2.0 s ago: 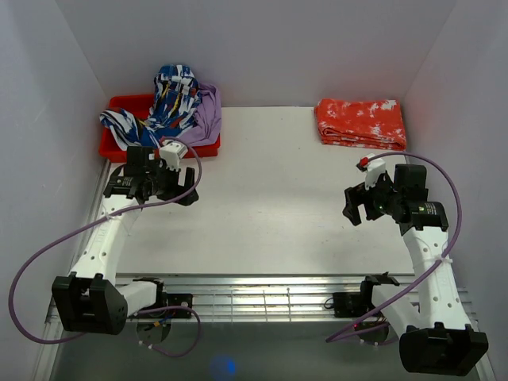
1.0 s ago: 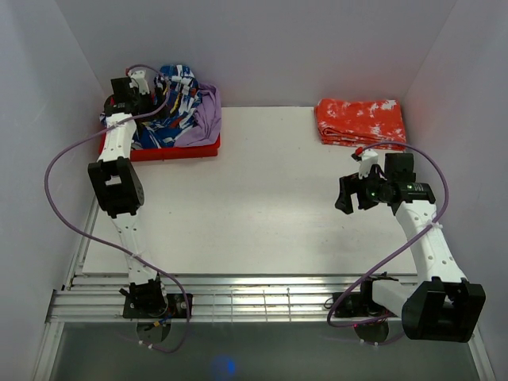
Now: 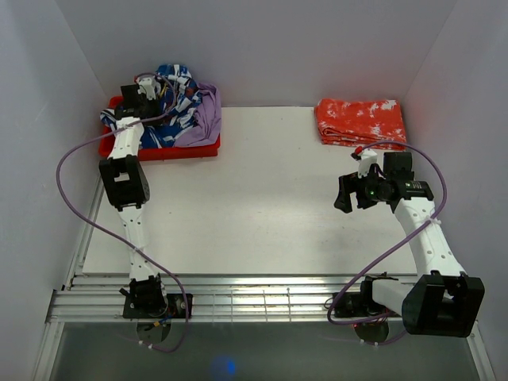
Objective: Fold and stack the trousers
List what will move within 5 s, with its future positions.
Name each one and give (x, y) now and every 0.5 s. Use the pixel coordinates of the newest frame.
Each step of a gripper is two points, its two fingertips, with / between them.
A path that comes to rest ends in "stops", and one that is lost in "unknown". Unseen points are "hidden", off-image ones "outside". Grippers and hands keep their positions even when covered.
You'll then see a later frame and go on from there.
blue patterned trousers: (160, 113) (154, 94) (160, 65) (243, 176) (253, 188) (260, 198) (272, 193) (284, 188) (289, 181) (284, 182) (279, 183)
robot's left gripper: (165, 118)/(165, 118) (145, 51)/(145, 51) outside (251, 128)/(251, 128) (260, 146)/(272, 153) (179, 146)/(194, 157) (171, 182)/(183, 192) (177, 196)/(179, 198) (178, 209)/(179, 212) (177, 175)/(189, 184) (179, 190)/(182, 192)
robot's right gripper: (335, 204)/(355, 197) (336, 203)/(356, 196) (336, 202)/(356, 194) (330, 198)/(347, 187) (338, 206)/(355, 191) (331, 214)/(348, 207) (320, 215)/(335, 215) (351, 186)/(352, 186) (366, 181)/(379, 179) (367, 200)/(384, 199) (358, 220)/(364, 221)

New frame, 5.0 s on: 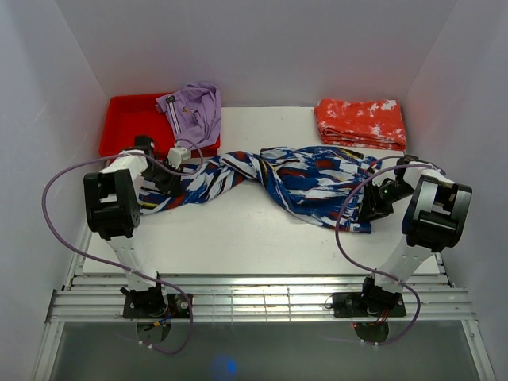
blue patterned trousers: (279, 183) (275, 184) (278, 183) (265, 195) (269, 187) (277, 198) (281, 205) stops
robot's left gripper: (179, 193)/(181, 194) (157, 177)/(157, 177) (153, 175)/(153, 175) (163, 234)/(163, 234) (157, 207)/(157, 207) (145, 157)/(145, 157) (162, 210)/(162, 210) (165, 242)/(165, 253) (154, 206)/(160, 219) (160, 257)/(164, 269) (167, 262)/(168, 264)
robot's right gripper: (359, 221)/(362, 221) (389, 207)/(389, 207) (391, 209)/(391, 209) (378, 211)/(386, 212) (356, 213)/(373, 216) (354, 213)/(354, 213) (396, 199)/(396, 199) (395, 213)/(395, 213) (403, 212)/(403, 212) stops

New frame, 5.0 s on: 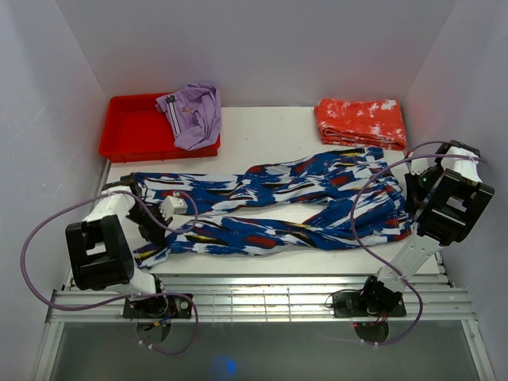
blue patterned trousers: (278, 206) (292, 196) (283, 202) (281, 202) (281, 202) (287, 198) (282, 206) (279, 209) (278, 209) (274, 211) (272, 208)
robot's left gripper: (163, 242)/(163, 242) (139, 205)/(139, 205) (144, 205)/(153, 230) (135, 223)/(148, 231) (128, 228)/(135, 231) (112, 189)/(112, 189) (104, 240)/(114, 250) (94, 224)/(112, 241) (121, 242)/(134, 254) (118, 220)/(118, 220) (95, 207)/(106, 216)
robot's right gripper: (407, 212)/(407, 212) (406, 213)/(406, 213) (407, 214)/(407, 214) (406, 215)/(406, 215) (406, 217)/(406, 217) (404, 218)/(404, 218) (397, 219)/(417, 217) (412, 224)/(427, 223) (403, 239)/(411, 239) (400, 241)/(400, 241) (399, 235)/(399, 235)

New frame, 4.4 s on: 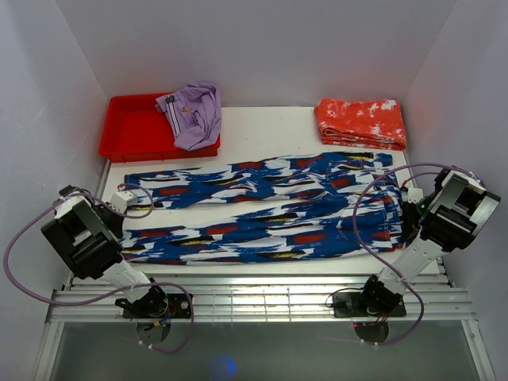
blue patterned trousers: (274, 211) (272, 208) (270, 205) (268, 203) (268, 206) (264, 214) (266, 214) stops
robot's left gripper: (121, 236)/(121, 236) (102, 201)/(114, 208) (114, 228)/(120, 238) (114, 230)/(118, 240) (111, 243)/(113, 249) (99, 240)/(99, 240) (94, 255)/(104, 265) (115, 212)/(126, 225) (127, 191)/(137, 195) (142, 180)/(153, 184) (135, 197)/(147, 200)
robot's right gripper: (403, 242)/(404, 242) (397, 238)/(397, 238) (400, 233)/(400, 233) (400, 233)/(400, 233) (400, 233)/(400, 233) (402, 234)/(403, 234) (404, 246)/(425, 245) (392, 208)/(397, 207) (380, 226)/(384, 225) (371, 176)/(375, 175) (361, 197)/(365, 196)

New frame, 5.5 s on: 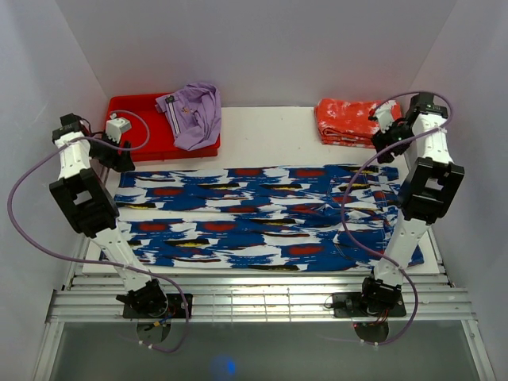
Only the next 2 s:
robot's left gripper: (123, 161)/(135, 168) (129, 168)/(140, 175) (136, 182)/(141, 190) (132, 194)/(136, 204) (122, 171)/(127, 182)
robot's right gripper: (379, 162)/(389, 153) (380, 172)/(384, 161) (381, 172)/(381, 172) stops

